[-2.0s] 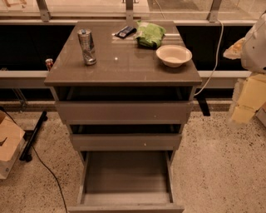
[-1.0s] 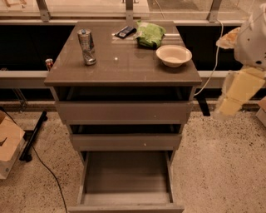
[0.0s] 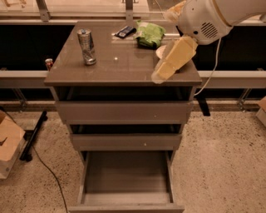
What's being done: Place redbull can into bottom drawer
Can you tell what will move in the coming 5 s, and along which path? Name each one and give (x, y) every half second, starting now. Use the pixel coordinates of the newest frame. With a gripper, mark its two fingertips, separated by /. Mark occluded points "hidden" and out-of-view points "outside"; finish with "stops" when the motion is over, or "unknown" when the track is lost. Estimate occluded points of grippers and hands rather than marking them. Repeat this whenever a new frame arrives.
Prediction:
silver and blue redbull can: (87, 47) (87, 47) (87, 47) (87, 47) (87, 47) (87, 47) (87, 47) (87, 47) (87, 47) (86, 47) (81, 48)
robot gripper with yellow fingers: (155, 79)/(164, 15) (135, 68)/(146, 14) (128, 69)/(141, 17) (111, 65)/(125, 16) (94, 61)/(109, 16) (80, 58)/(95, 17) (72, 57)/(88, 20) (74, 56)/(93, 23) (75, 56)/(96, 25) (71, 55)/(89, 31) (69, 51)/(80, 37)

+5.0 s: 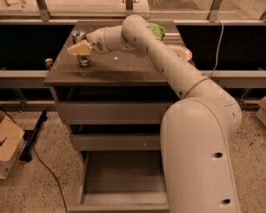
silver and blue redbull can: (81, 48) (78, 48) (77, 41) (80, 42) (84, 61) (90, 90) (98, 122) (105, 132) (109, 137) (108, 137) (113, 143)
robot gripper with yellow fingers: (69, 51)/(80, 37) (67, 46)/(76, 36) (66, 41)/(76, 28) (69, 44)/(80, 27) (71, 64)/(83, 44) (76, 94)/(88, 73) (85, 125)/(95, 108) (94, 135)/(103, 118) (98, 139)/(108, 124) (97, 140)/(105, 125) (103, 145)/(109, 130)

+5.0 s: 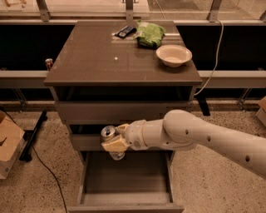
silver and blue redbull can: (113, 143) (121, 149) (127, 154) (131, 157) (130, 160) (128, 163) (128, 165) (128, 166) (126, 167) (126, 169) (127, 172)
robot gripper with yellow fingers: (103, 145)/(109, 130) (111, 152)/(119, 138) (118, 156)/(126, 143) (122, 159)/(130, 146) (122, 163)/(129, 150) (120, 166)/(126, 154) (121, 168)/(127, 156) (121, 168)/(126, 157) (119, 170)/(125, 158) (119, 171)/(124, 161) (121, 174)/(125, 164)

